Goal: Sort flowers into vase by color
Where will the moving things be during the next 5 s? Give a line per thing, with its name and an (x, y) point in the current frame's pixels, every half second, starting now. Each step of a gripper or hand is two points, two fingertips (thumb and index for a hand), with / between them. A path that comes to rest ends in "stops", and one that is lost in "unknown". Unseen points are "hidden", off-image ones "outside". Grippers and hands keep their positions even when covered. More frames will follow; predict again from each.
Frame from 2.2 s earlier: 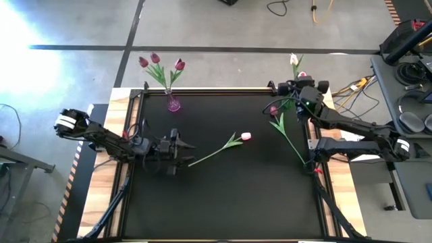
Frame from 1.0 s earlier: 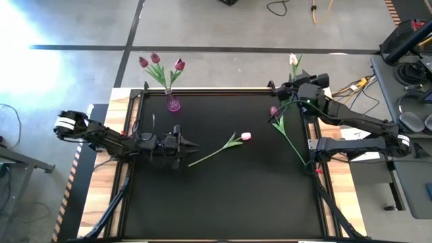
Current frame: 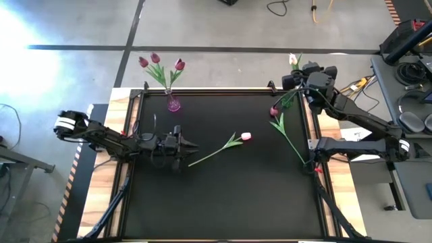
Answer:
pale pink tulip: (226, 146) (226, 146) (226, 146) (226, 146) (226, 146) (226, 144) (225, 142) (225, 141) (225, 139) (224, 137) (215, 141)
left gripper: (200, 146)/(200, 151) (203, 148)/(202, 151) (205, 152)/(204, 155) (210, 155)/(209, 159) (216, 152)/(215, 160) (218, 146)/(218, 154) (215, 144)/(215, 147) (215, 144)/(215, 146) (213, 142)/(213, 144) (210, 141)/(210, 143) (205, 146)/(205, 147)
right gripper: (294, 74)/(304, 72) (286, 77)/(293, 75) (271, 96)/(275, 95) (257, 130)/(259, 129) (251, 151)/(252, 150) (253, 155)/(254, 153) (253, 155)/(254, 153) (253, 155)/(255, 153) (254, 155)/(255, 153) (252, 154)/(253, 152) (243, 149)/(243, 147)

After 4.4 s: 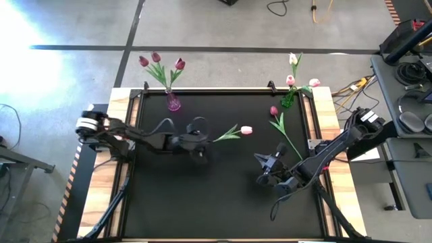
pale pink tulip: (225, 136) (216, 140) (211, 144) (220, 142) (230, 141) (235, 137) (246, 127) (281, 101) (304, 82) (306, 76) (308, 74)
left gripper: (211, 140)/(211, 142) (206, 145)/(206, 147) (204, 148)/(204, 150) (213, 147)/(213, 148) (222, 145)/(222, 147) (221, 142)/(221, 147) (215, 140)/(214, 149) (205, 140)/(205, 149) stops
right gripper: (254, 155)/(255, 153) (244, 150)/(245, 148) (237, 146)/(238, 143) (235, 147)/(237, 141) (233, 148)/(237, 139) (234, 142)/(236, 136) (243, 128)/(245, 126) (280, 98)/(282, 97) (301, 80)/(303, 80) (305, 75)/(307, 74) (306, 73)/(308, 73)

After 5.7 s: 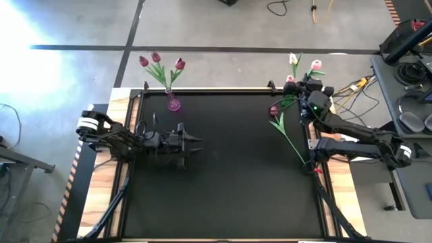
pale pink tulip: (309, 78) (307, 84) (304, 84) stops
right gripper: (306, 78)/(308, 77) (304, 82)/(306, 82) (303, 83)/(305, 82) (300, 80)/(308, 79) (301, 70)/(315, 68) (298, 71)/(312, 70) (295, 73)/(308, 72) (298, 70)/(310, 68) (300, 66)/(312, 65) (297, 70)/(308, 68) (288, 82)/(298, 79)

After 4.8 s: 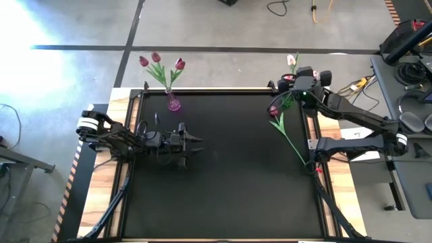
dark magenta tulip: (283, 132) (283, 132) (283, 132) (283, 132) (284, 132) (267, 130) (244, 126) (209, 117) (181, 96) (177, 83) (173, 70)
left gripper: (205, 140)/(205, 148) (205, 141)/(205, 149) (205, 142)/(205, 150) (205, 142)/(205, 151) (205, 142)/(205, 151) (199, 142)/(198, 150) (191, 142)/(190, 147) (185, 141)/(185, 142) (180, 141)/(180, 143) (179, 143)/(179, 145) (178, 145)/(178, 147)
right gripper: (293, 74)/(304, 72) (280, 95)/(290, 89) (276, 121)/(285, 115) (278, 134)/(286, 128) (283, 134)/(286, 132) (268, 133)/(270, 132) (245, 132)/(247, 130) (211, 124)/(212, 122) (183, 103)/(184, 101) (177, 90)/(178, 88) (171, 77)/(172, 75)
hand on the right: outside outside outside outside outside outside (420, 201)/(416, 193) (412, 193)/(410, 185) stops

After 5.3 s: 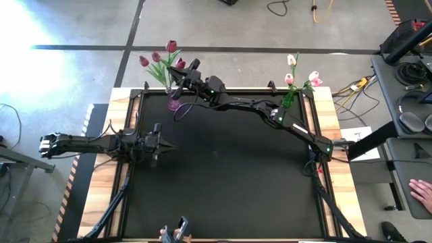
dark magenta tulip: (170, 62) (169, 67) (167, 73) (167, 79) (169, 86) stops
left gripper: (178, 146)/(178, 148) (178, 146)/(178, 148) (178, 146)/(178, 148) (178, 146)/(178, 148) (178, 146)/(178, 148) (178, 146)/(178, 148) (177, 146)/(177, 147) (177, 145)/(177, 147) (177, 145)/(177, 146) (176, 141)/(176, 142) (173, 135)/(173, 137)
right gripper: (167, 70)/(169, 68) (167, 74)/(169, 72) (166, 78)/(168, 76) (166, 83)/(169, 79) (165, 90)/(172, 82) (169, 93)/(174, 84) (172, 103)/(175, 98) (189, 114)/(191, 110) (205, 124)/(206, 122) (240, 129)/(240, 128) (261, 133)/(261, 132)
hand on the left: (178, 231)/(162, 230) (177, 232)/(164, 228) (177, 232)/(166, 225) (178, 234)/(168, 224) (181, 239)/(173, 229) outside outside outside outside outside outside

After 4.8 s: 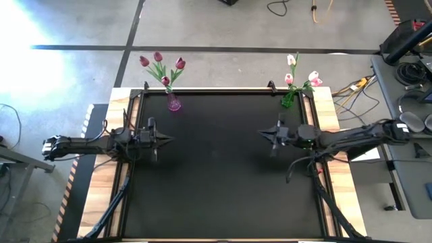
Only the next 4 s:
left gripper: (175, 138)/(175, 139) (170, 132)/(170, 133) (168, 129)/(168, 130) (168, 127)/(168, 128) (171, 127)/(171, 128) stops
right gripper: (257, 132)/(257, 131) (266, 135)/(266, 134) (272, 131)/(272, 129) (276, 126)/(277, 124) stops

